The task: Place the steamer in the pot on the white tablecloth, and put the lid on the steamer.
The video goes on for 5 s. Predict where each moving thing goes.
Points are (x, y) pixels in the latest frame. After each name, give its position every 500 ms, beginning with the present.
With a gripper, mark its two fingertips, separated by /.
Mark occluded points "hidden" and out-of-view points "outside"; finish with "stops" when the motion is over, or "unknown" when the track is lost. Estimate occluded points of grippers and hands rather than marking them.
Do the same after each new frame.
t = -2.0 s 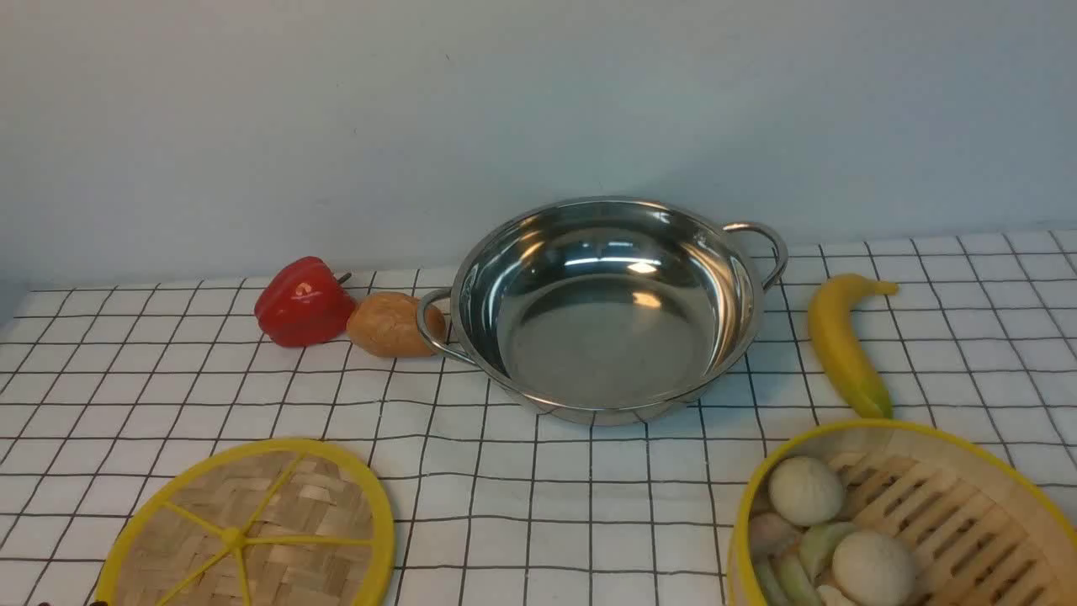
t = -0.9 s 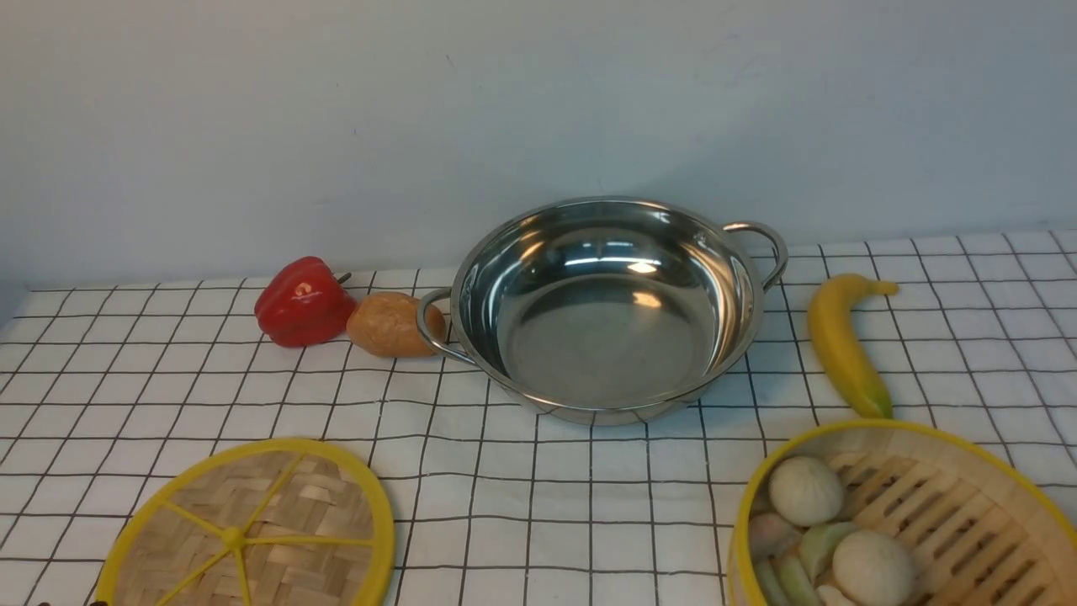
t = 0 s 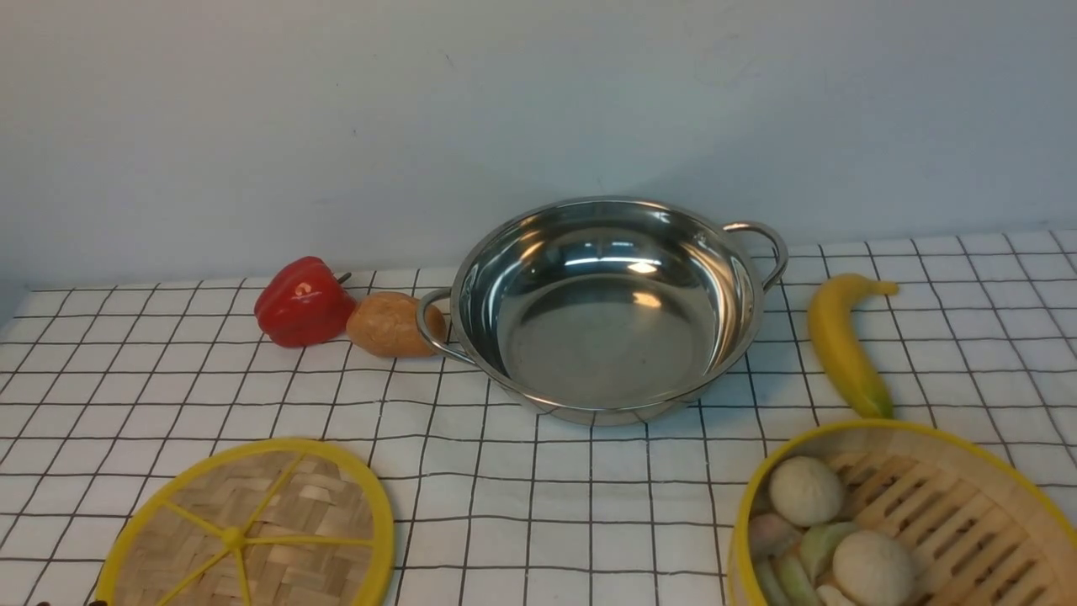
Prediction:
bamboo steamer basket with food: (915, 562) (915, 562) (917, 562) (913, 531) (848, 375) (673, 240) (626, 270) (620, 293) (615, 303) (609, 313) (609, 313)
robot's right gripper: outside outside (1029, 538)/outside outside (1009, 326)/(1021, 324) (774, 184)/(783, 181) (718, 226)/(726, 224) (689, 242)/(712, 234) (706, 14)/(738, 8) outside outside

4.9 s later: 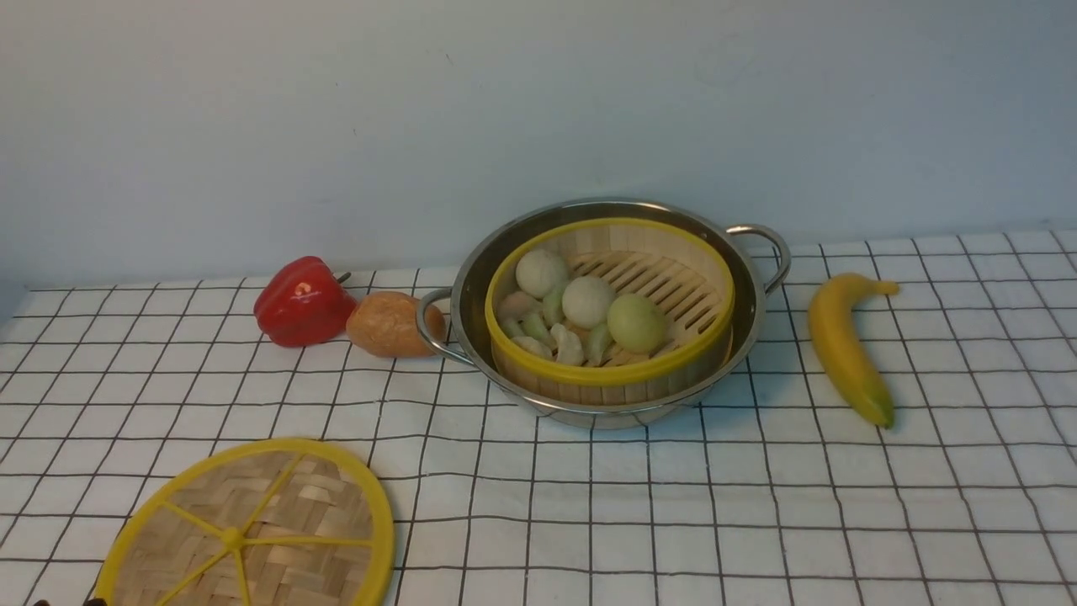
yellow-rimmed woven steamer lid: (242, 552) (242, 552) (242, 552) (242, 552) (242, 552) (242, 552) (242, 552) (242, 552) (242, 552) (249, 543) (257, 532)
robot's left gripper: outside outside outside outside outside outside (15, 551)/(49, 542) (52, 596)/(99, 593) (231, 511)/(283, 526) (218, 521)/(261, 533) (236, 534)/(250, 537)

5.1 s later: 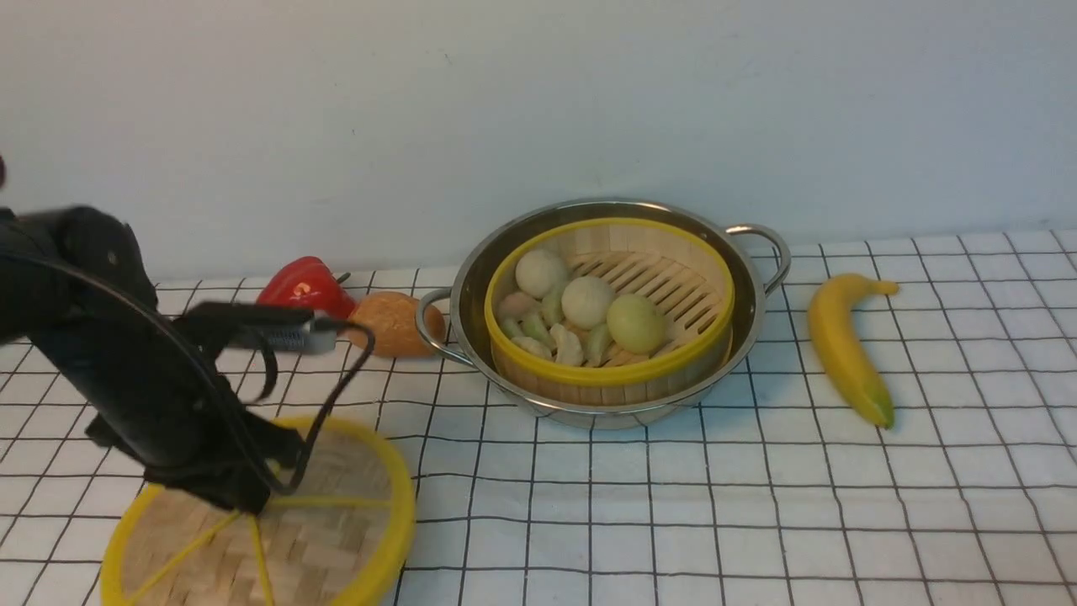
yellow-rimmed woven steamer lid: (259, 530) (374, 255) (564, 243) (591, 238) (584, 245) (599, 265) (606, 282) stops
robot's left gripper: (242, 507)/(256, 510) (364, 206)/(375, 212) (544, 205)/(553, 213) (559, 211)/(568, 218) (553, 212)/(563, 219) (577, 233)/(585, 241) (606, 251)/(613, 259) (613, 245)/(623, 254) (608, 247)/(617, 254) (604, 237)/(614, 243) (603, 233)/(613, 239)

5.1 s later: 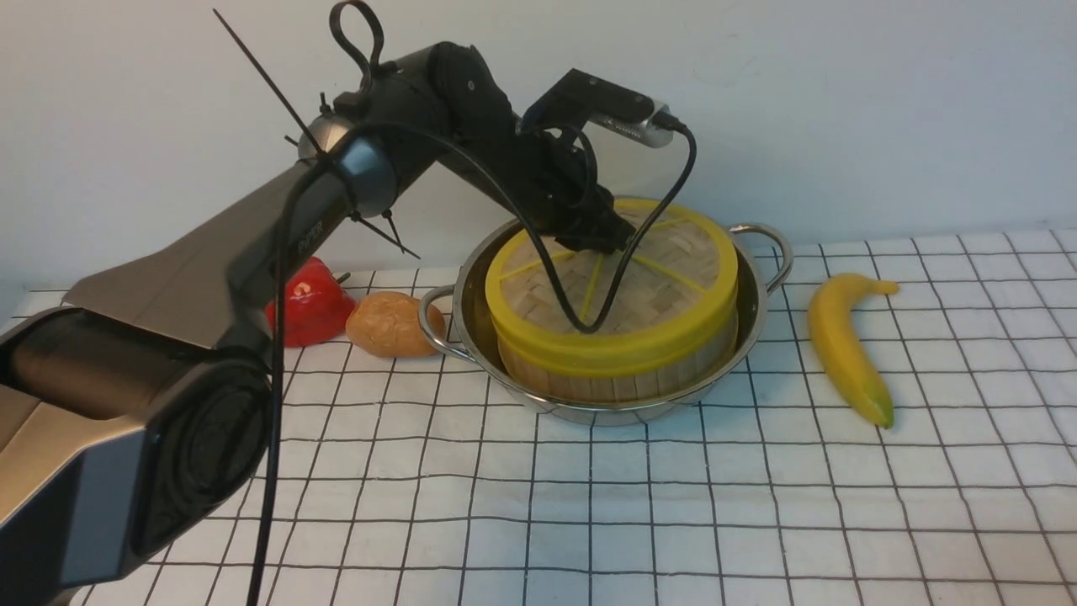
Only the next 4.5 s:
robot's left gripper: (603, 234)/(613, 240) (603, 243)/(615, 250) (574, 234)/(621, 261) outside (297, 22)/(344, 40) (39, 535)/(82, 539) outside outside stops

